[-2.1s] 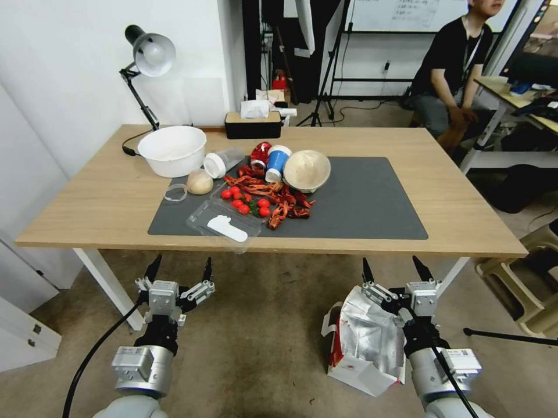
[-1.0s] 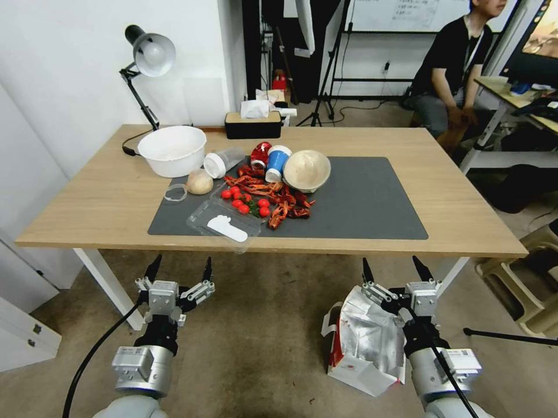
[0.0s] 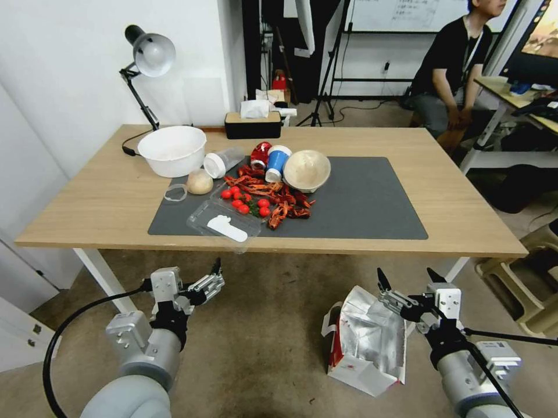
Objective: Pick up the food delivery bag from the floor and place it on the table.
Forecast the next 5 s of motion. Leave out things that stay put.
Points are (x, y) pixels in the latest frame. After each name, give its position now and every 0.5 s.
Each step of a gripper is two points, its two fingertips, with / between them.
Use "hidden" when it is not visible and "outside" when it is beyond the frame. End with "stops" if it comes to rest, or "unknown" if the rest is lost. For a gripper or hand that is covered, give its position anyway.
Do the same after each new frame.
red and white delivery bag: (367, 342) (367, 342) (368, 342) (368, 341) (370, 339) (371, 337) (372, 334) (374, 333) (376, 330) (378, 328) (380, 326)
robot's left gripper: (177, 267)/(220, 259) (174, 266)/(218, 257) (169, 261)/(212, 251) stops

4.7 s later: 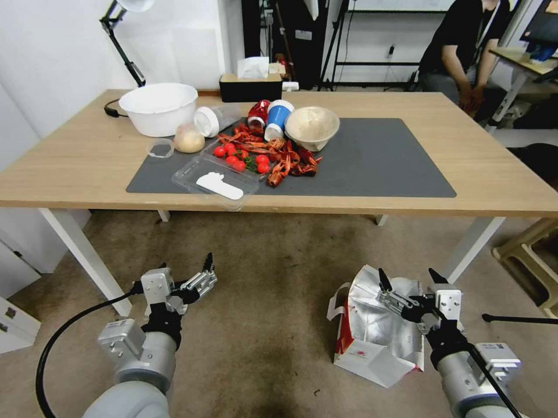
red and white delivery bag: (378, 327) (381, 325) (383, 322) (384, 319) (386, 316) (388, 314) (390, 311) (392, 308) (394, 305) (396, 302) (398, 299)

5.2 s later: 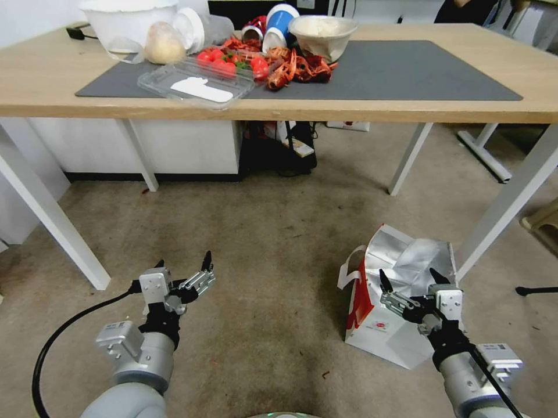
red and white delivery bag: (398, 298) (399, 299) (399, 299) (399, 299) (399, 299) (399, 299) (399, 299) (401, 298) (404, 297) (405, 296) (391, 309)
robot's right gripper: (430, 270)/(382, 271) (431, 270)/(383, 271) (449, 251)/(405, 253) (455, 236)/(415, 237) (462, 245)/(423, 248) (454, 253)/(417, 255) (445, 260)/(420, 261) (435, 260)/(430, 260) (433, 258)/(433, 258) (429, 252)/(429, 252) (387, 238)/(387, 238)

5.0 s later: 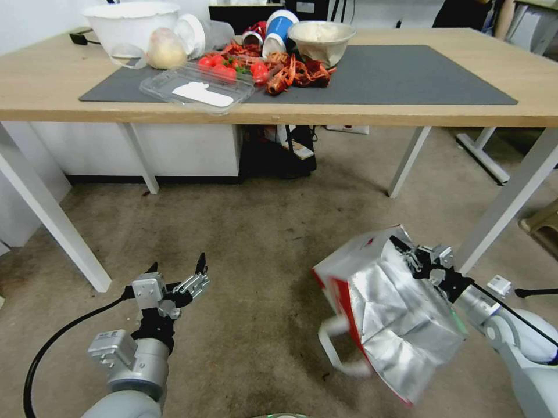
red and white delivery bag: (391, 309) (368, 329) (368, 341) (368, 343) stops
robot's left gripper: (160, 263)/(205, 254) (158, 262)/(203, 253) (155, 261)/(200, 251) stops
robot's right gripper: (387, 238)/(387, 238) (367, 253)/(367, 254) (378, 260)/(378, 260) (390, 262)/(390, 263) stops

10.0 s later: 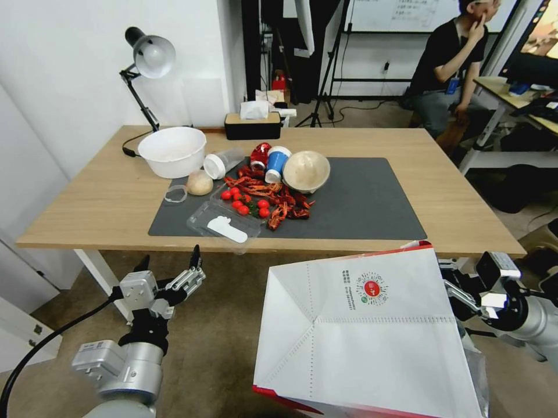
red and white delivery bag: (371, 343) (372, 342) (391, 321) (429, 272) (449, 174) (456, 167) (453, 159) (450, 162) (446, 164) (428, 161) (418, 157)
robot's right gripper: (394, 265)/(394, 265) (394, 265)/(394, 265) (409, 253)/(409, 253) (488, 152)/(489, 152) (554, 54)/(554, 54) (532, 91)/(532, 90) (520, 106)/(520, 106) (515, 108)/(515, 108) (508, 113)/(508, 113) (514, 115)/(503, 105) (521, 121)/(496, 100)

